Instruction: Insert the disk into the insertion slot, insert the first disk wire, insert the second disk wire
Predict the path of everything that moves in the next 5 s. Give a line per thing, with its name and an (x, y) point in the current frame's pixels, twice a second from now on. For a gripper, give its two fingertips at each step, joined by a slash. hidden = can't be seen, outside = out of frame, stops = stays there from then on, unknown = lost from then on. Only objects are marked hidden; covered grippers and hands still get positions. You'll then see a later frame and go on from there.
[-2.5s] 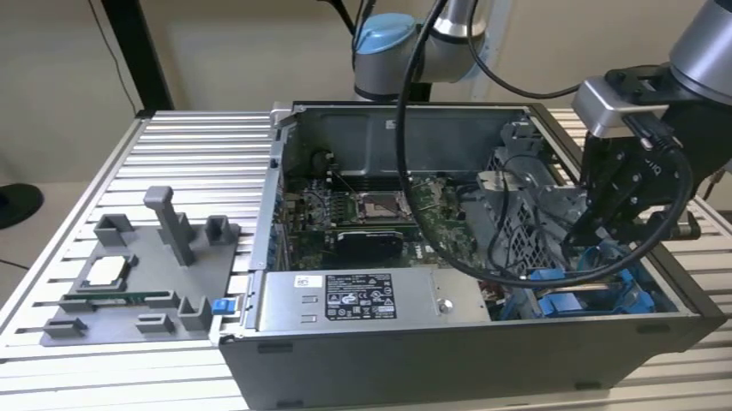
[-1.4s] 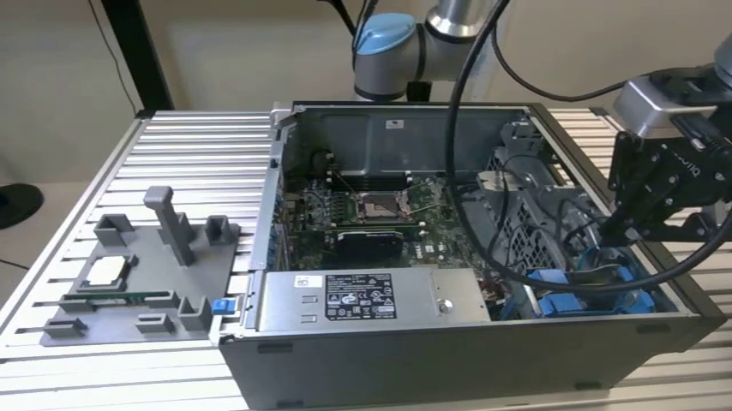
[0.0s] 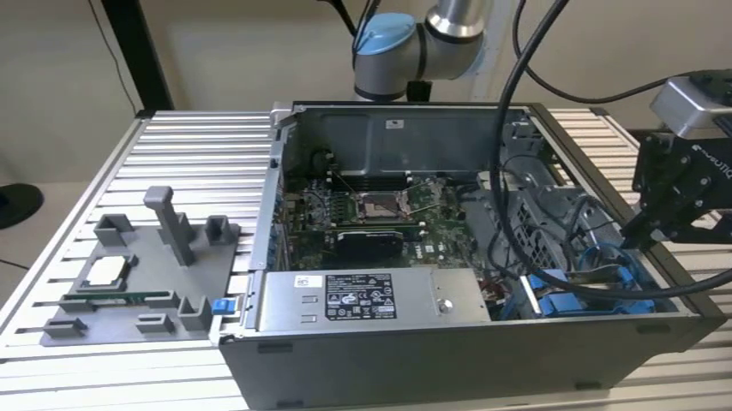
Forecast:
blue disk data cable: (600, 249) (597, 250) (594, 251) (591, 253) (589, 254) (587, 255) (586, 256) stops
gripper: (632, 238)/(632, 238) (636, 239)/(636, 239) (636, 239)/(636, 239) (627, 239)/(627, 239) (609, 241)/(609, 241) (603, 236)/(603, 236) (604, 238)/(604, 238) (601, 244)/(601, 244) (600, 251)/(600, 251) stops

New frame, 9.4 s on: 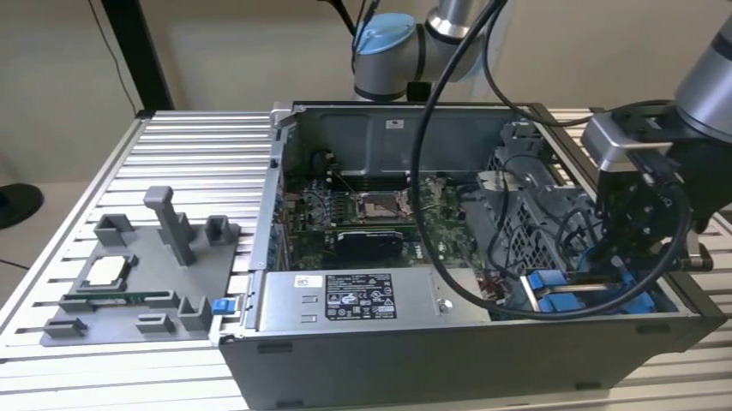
blue disk data cable: (582, 256) (582, 256) (582, 256) (582, 257) (582, 259) (582, 260) (582, 260) (588, 257) (595, 253) (599, 253) (602, 253)
gripper: (598, 264)/(598, 264) (597, 263)/(597, 263) (598, 263)/(598, 263) (598, 265)/(598, 265) (596, 269)/(596, 269) (583, 232)/(619, 299) (585, 228)/(622, 295) (590, 220)/(629, 288) (594, 213)/(635, 281) (599, 207)/(641, 276) (602, 204)/(646, 273)

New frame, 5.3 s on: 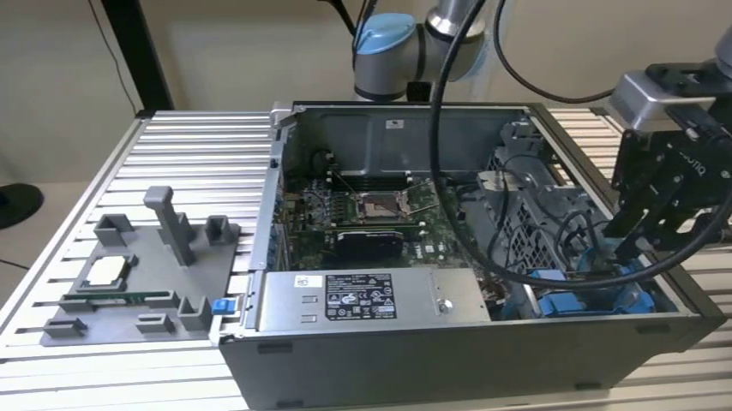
gripper: (605, 204)/(649, 272) (611, 203)/(657, 271) (619, 203)/(666, 271) (626, 202)/(675, 270) (632, 202)/(682, 270) (635, 205)/(685, 272) (633, 208)/(683, 275) (631, 210)/(679, 277) (628, 206)/(673, 273) (625, 197)/(663, 265) (633, 233)/(633, 233)

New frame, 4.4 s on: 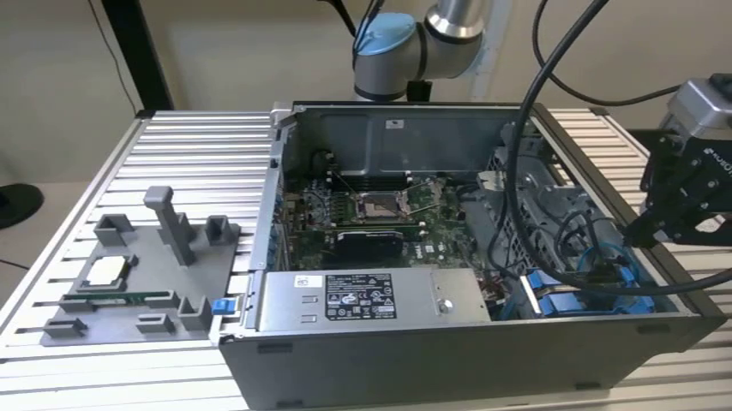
gripper: (626, 198)/(665, 266) (628, 211)/(649, 250) (633, 233)/(633, 233) (637, 222)/(637, 222) (632, 213)/(632, 213) (623, 209)/(623, 209) (614, 212)/(614, 212) (607, 220)/(607, 220) (599, 227)/(599, 227) (594, 235)/(594, 235) (594, 241)/(594, 241)

